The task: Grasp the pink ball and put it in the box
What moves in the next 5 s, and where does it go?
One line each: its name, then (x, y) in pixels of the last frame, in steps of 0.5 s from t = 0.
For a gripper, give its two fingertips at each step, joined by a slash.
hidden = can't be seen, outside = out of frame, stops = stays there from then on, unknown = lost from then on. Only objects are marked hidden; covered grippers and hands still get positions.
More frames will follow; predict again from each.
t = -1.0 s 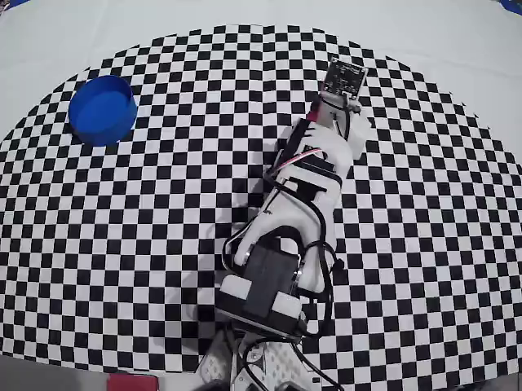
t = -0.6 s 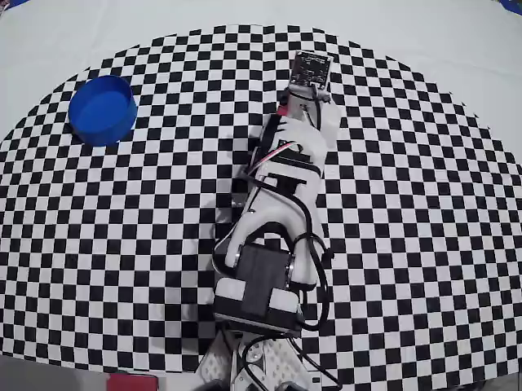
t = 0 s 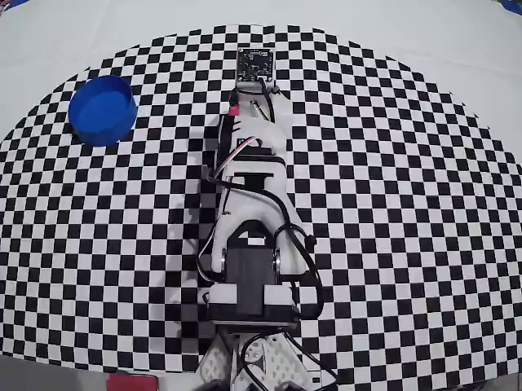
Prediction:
gripper: (273, 59)/(258, 60) (223, 63)/(209, 66) (178, 67)/(165, 72) (149, 70)/(136, 77) (132, 71)/(119, 78) (120, 69)/(108, 77) (118, 66)/(106, 73) (110, 66)/(99, 73) (103, 65)/(92, 72) stops

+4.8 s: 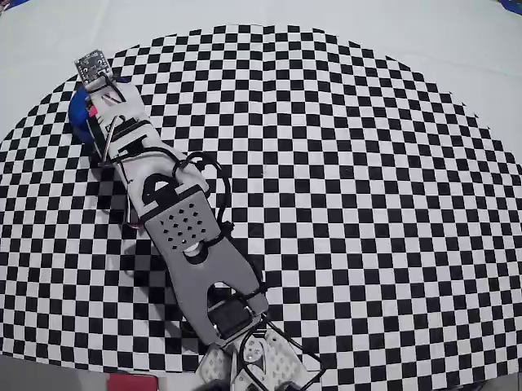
gripper: (103, 66)/(92, 74) (103, 66)/(92, 73) (103, 67)/(92, 74) (100, 68)/(78, 84) (105, 65)/(81, 79) (127, 32)/(123, 33) (189, 25)/(189, 25) (250, 76)/(250, 75) (247, 150)/(247, 150) (247, 175)/(247, 175) (247, 176)/(247, 176)

